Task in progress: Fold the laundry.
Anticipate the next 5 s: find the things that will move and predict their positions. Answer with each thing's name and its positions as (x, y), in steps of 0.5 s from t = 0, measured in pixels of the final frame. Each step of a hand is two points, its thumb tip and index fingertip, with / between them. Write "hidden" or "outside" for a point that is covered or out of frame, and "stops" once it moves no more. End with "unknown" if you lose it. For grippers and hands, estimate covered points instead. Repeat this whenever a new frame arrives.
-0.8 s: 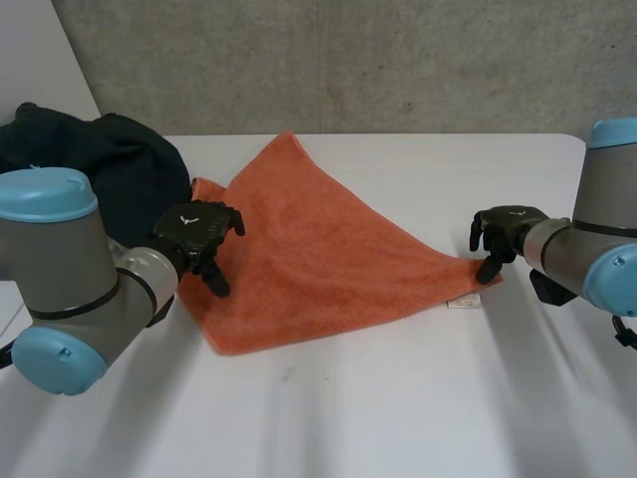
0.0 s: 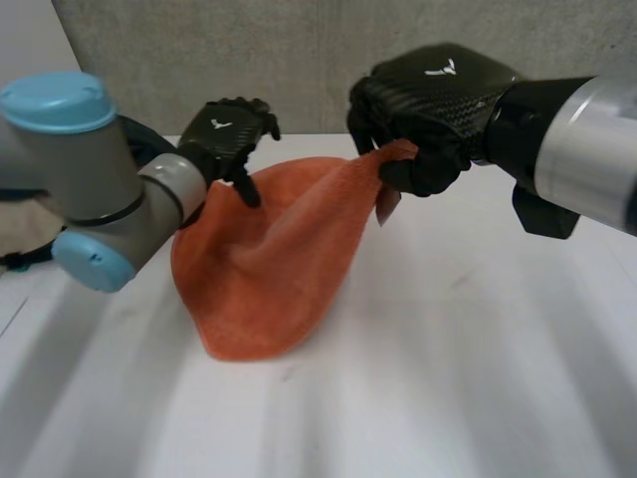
orange towel: (280, 250) (368, 290) (370, 273) (372, 256) (373, 242) (362, 241) (366, 252) (367, 272) (362, 279) (351, 212) (336, 112)
left robot hand: (254, 202)/(277, 137) (358, 277)/(390, 235) (296, 264)/(328, 216) (235, 251)/(266, 197) (191, 244)/(224, 187) (204, 257)/(237, 200) (193, 233)/(213, 200) (195, 248)/(206, 231) (192, 265)/(202, 248) (182, 260)/(192, 243) outside
right robot hand: (384, 173)/(367, 152) (466, 108)/(450, 91) (462, 172)/(445, 145) (459, 237)/(440, 199) (450, 291)/(431, 247) (442, 246)/(427, 221) (492, 191)/(479, 183) (505, 250)/(488, 220) (450, 326)/(435, 281) (407, 352)/(397, 312) outside

